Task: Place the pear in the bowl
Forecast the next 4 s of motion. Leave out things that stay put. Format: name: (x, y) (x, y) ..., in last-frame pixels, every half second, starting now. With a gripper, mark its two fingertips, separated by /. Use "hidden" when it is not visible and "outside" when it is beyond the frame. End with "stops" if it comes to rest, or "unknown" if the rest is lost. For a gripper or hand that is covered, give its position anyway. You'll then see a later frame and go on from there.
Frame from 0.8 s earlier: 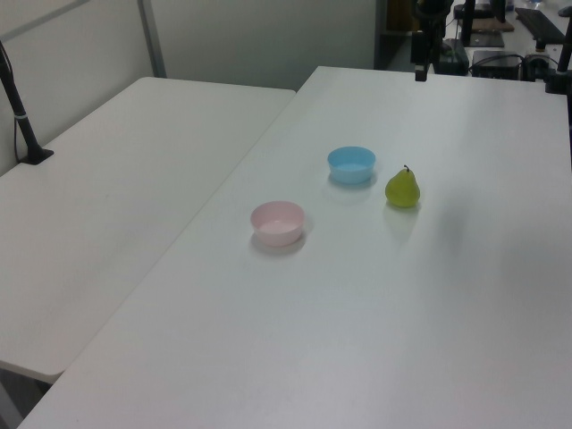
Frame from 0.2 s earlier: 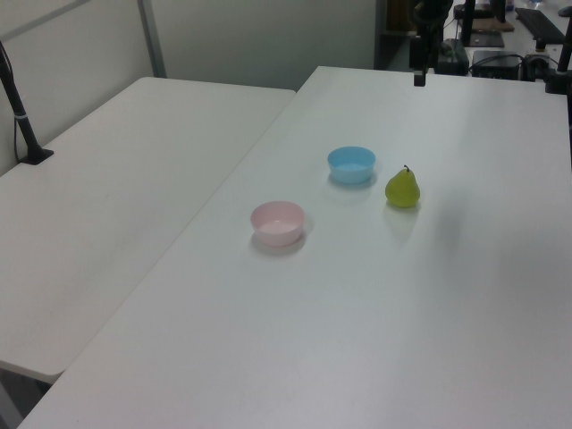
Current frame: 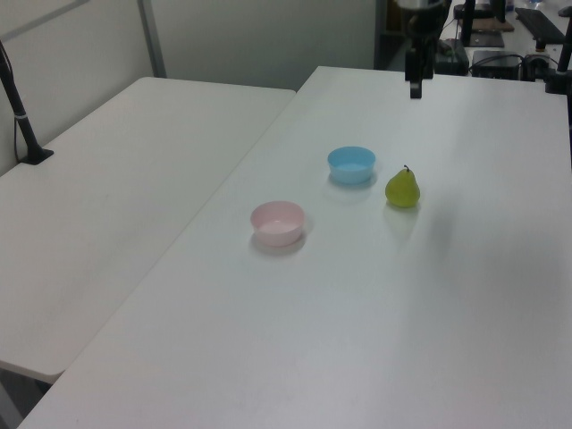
green pear: (402, 189) (402, 189) (402, 189) (393, 175) (362, 144) (308, 164) (282, 200) (280, 216) (271, 217)
gripper: (428, 79)/(417, 97) (401, 150)/(396, 174) (406, 176)/(407, 203) (402, 176)/(403, 199) (368, 139)/(363, 157) (316, 157)/(306, 174) (286, 199)/(273, 217) (288, 208)/(274, 228) (292, 174)/(274, 195)

